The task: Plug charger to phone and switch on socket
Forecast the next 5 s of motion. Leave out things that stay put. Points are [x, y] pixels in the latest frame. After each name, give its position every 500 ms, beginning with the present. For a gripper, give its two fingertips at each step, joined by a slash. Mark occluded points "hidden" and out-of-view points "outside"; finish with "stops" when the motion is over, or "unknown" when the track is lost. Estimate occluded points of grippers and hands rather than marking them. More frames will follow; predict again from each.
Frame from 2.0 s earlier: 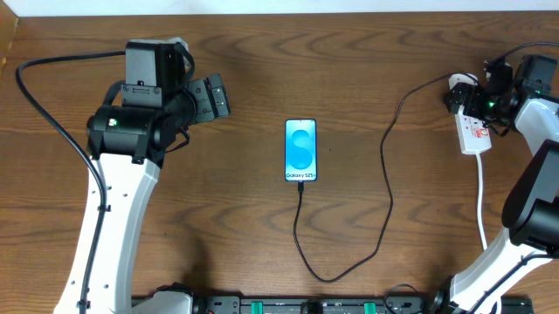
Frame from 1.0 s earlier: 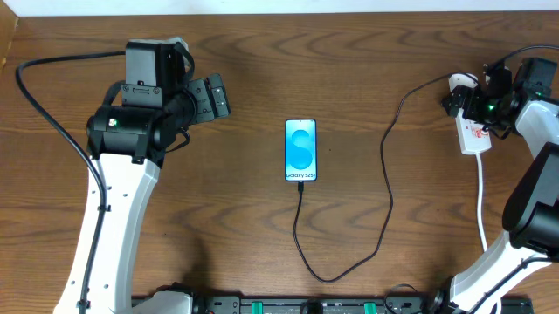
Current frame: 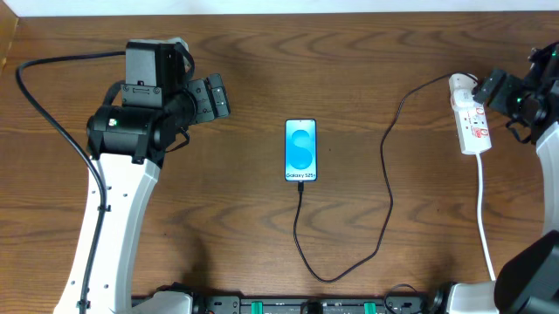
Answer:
left gripper: [218, 78]/[226, 112] [218, 78]/[226, 112] [218, 78]/[226, 112] [218, 78]/[225, 112] [185, 108]/[208, 125] [152, 137]/[190, 138] [139, 162]/[185, 154] [148, 176]/[191, 166] stops

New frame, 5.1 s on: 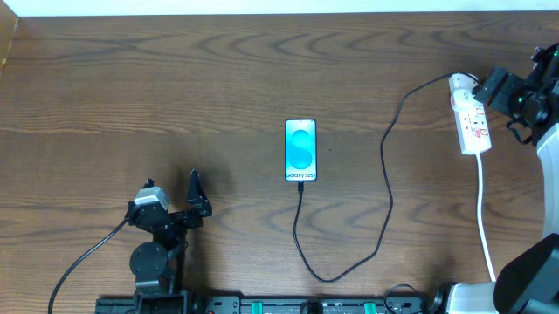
right gripper: [476, 96]/[475, 90] [476, 96]/[475, 90] [471, 106]/[483, 99] [454, 129]/[500, 132] [446, 156]/[492, 168] [434, 163]/[483, 170] [423, 171]/[474, 172] [416, 175]/[470, 172] stops

